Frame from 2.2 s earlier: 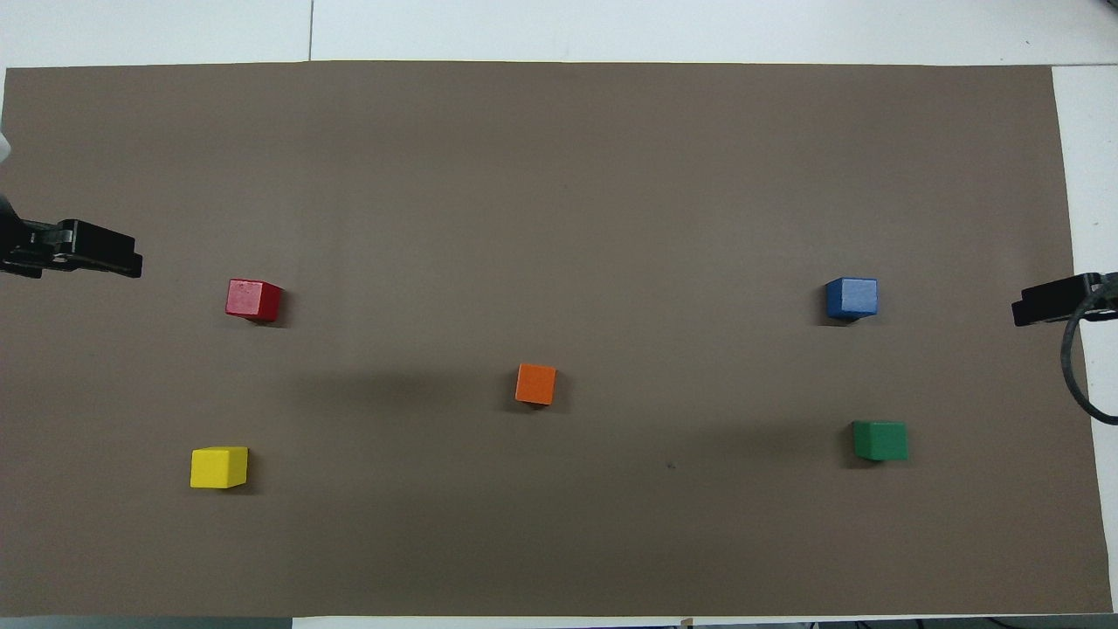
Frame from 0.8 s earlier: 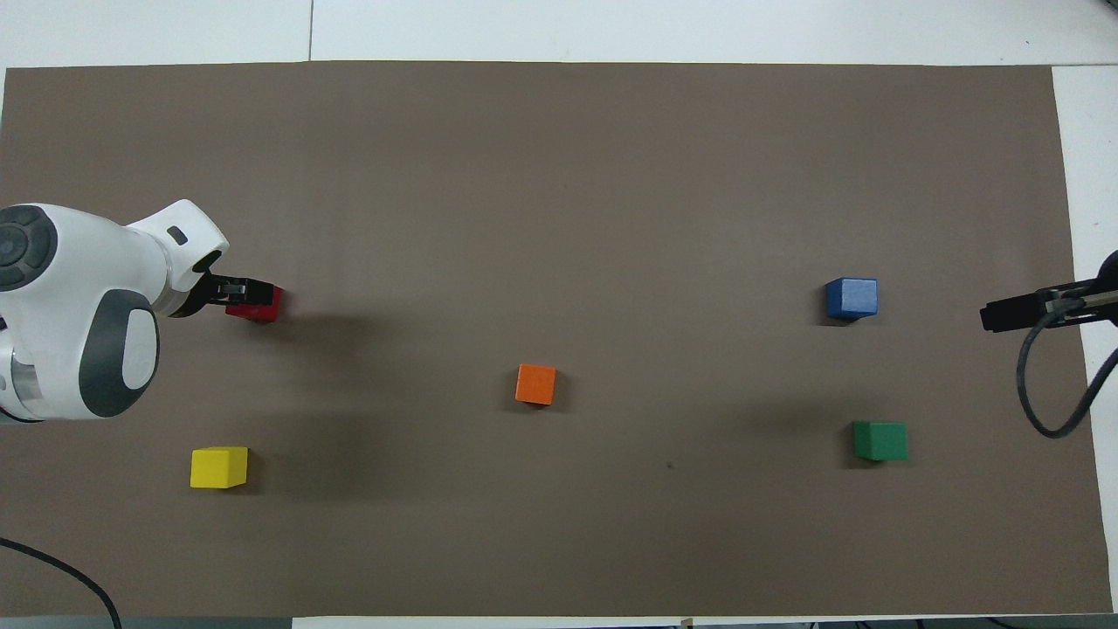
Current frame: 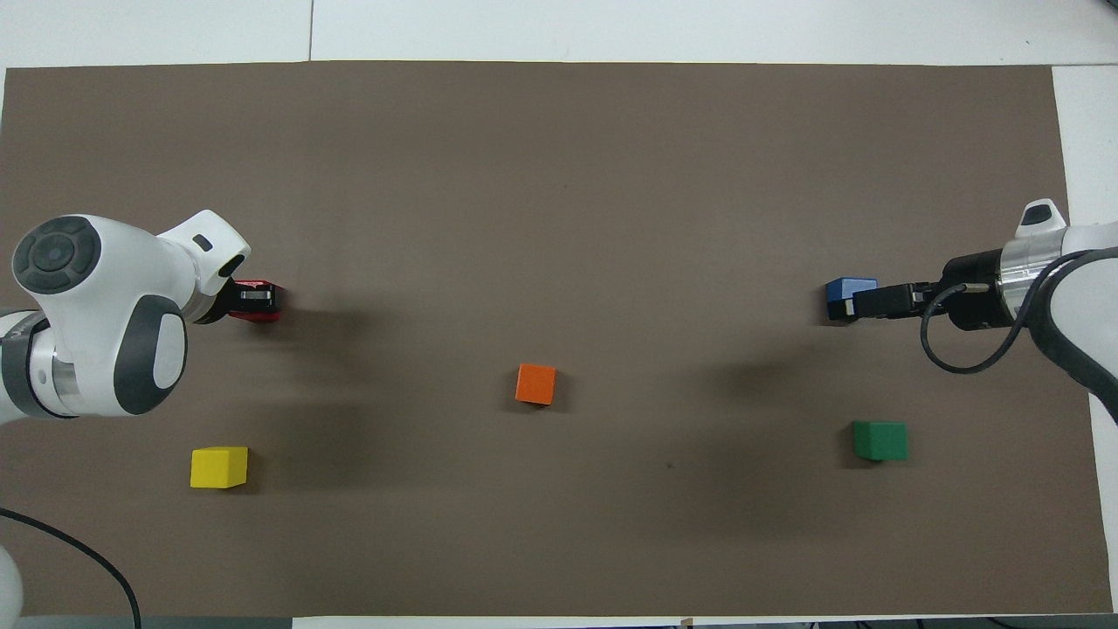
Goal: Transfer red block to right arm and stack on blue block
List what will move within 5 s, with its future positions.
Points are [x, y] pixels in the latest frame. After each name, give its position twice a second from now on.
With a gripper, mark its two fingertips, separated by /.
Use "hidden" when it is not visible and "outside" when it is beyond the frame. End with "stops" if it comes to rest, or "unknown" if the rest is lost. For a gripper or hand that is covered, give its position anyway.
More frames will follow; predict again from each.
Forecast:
red block: [253, 301] [273, 293] [407, 345] [540, 345] [615, 370] [650, 418] [658, 436] [642, 436] [623, 421] [629, 407] [659, 392]
robot's left gripper: [270, 303]/[232, 304] [275, 275]/[235, 297] [426, 322]/[390, 366] [552, 314]/[538, 371] [622, 338]/[616, 398] [653, 386]/[649, 445] [660, 407]/[656, 466] [650, 411]/[645, 469] [397, 293]/[380, 404] [218, 270]/[157, 344] [203, 243]/[123, 274]
robot's right gripper: [872, 309]/[829, 310] [783, 338]/[781, 339] [742, 376]/[777, 386] [707, 395]/[780, 407] [653, 426]/[736, 437] [620, 421]/[705, 433] [608, 432]/[672, 444] [607, 437]/[658, 446] [597, 428]/[646, 437] [568, 394]/[604, 404] [632, 387]/[641, 395]

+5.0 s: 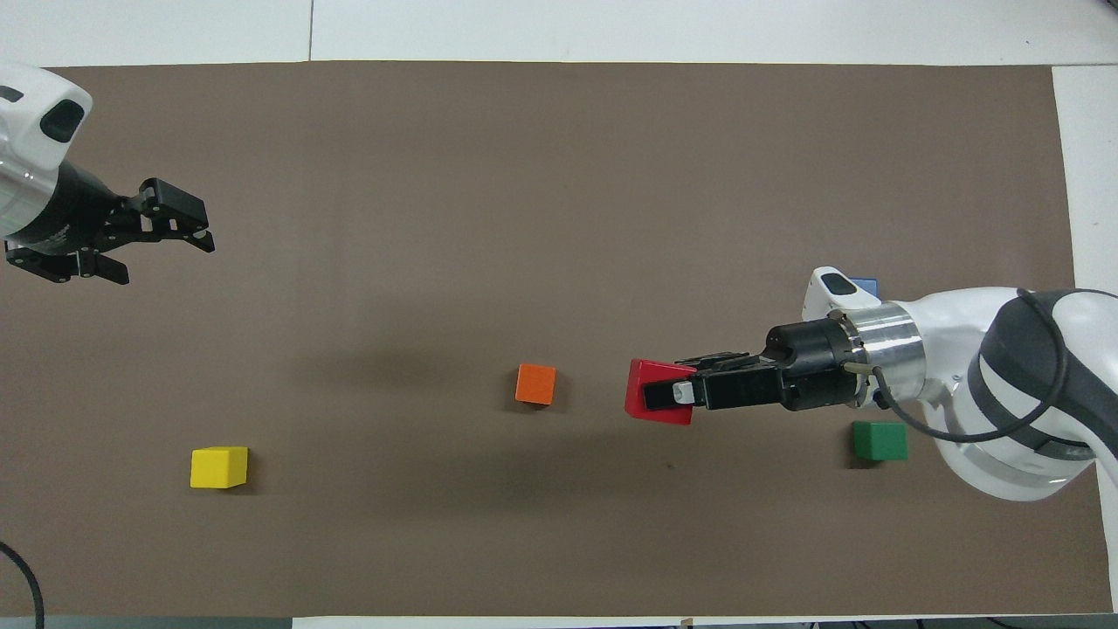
red block: [660, 391] [755, 367] [862, 331] [884, 317] [879, 305] [870, 295] stops
robot's left gripper: [205, 241]/[125, 271] [221, 212]/[141, 235] [223, 239]/[143, 256] [181, 255]/[91, 265] [159, 274]/[68, 282] [156, 274]/[65, 282] [148, 274]/[56, 283] stops
robot's right gripper: [636, 387]/[644, 396] [752, 361]/[729, 370] [880, 324]/[840, 327] [905, 322]/[865, 321] [898, 304]/[859, 303] [890, 295]/[852, 294] [879, 292]/[842, 289] [897, 292]/[835, 287] [950, 237]/[879, 243] [1050, 249]/[964, 264] [1107, 310]/[1014, 318]

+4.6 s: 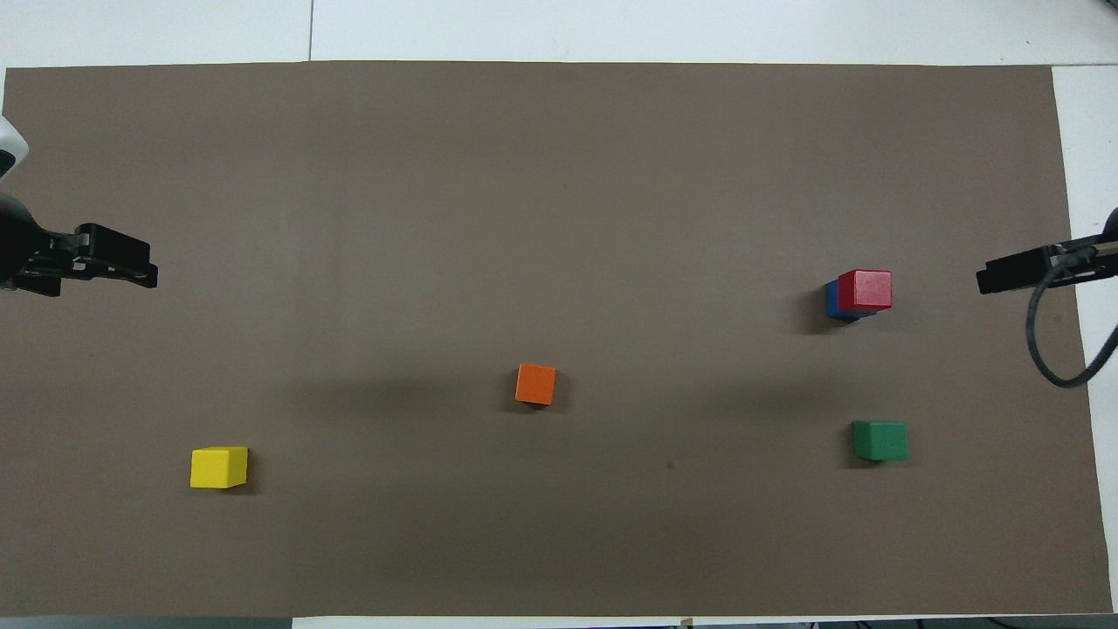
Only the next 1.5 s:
robot's right gripper: [1076, 269]/[987, 281] [1116, 313]/[1021, 321] outside/[1026, 308] outside/[1030, 308]

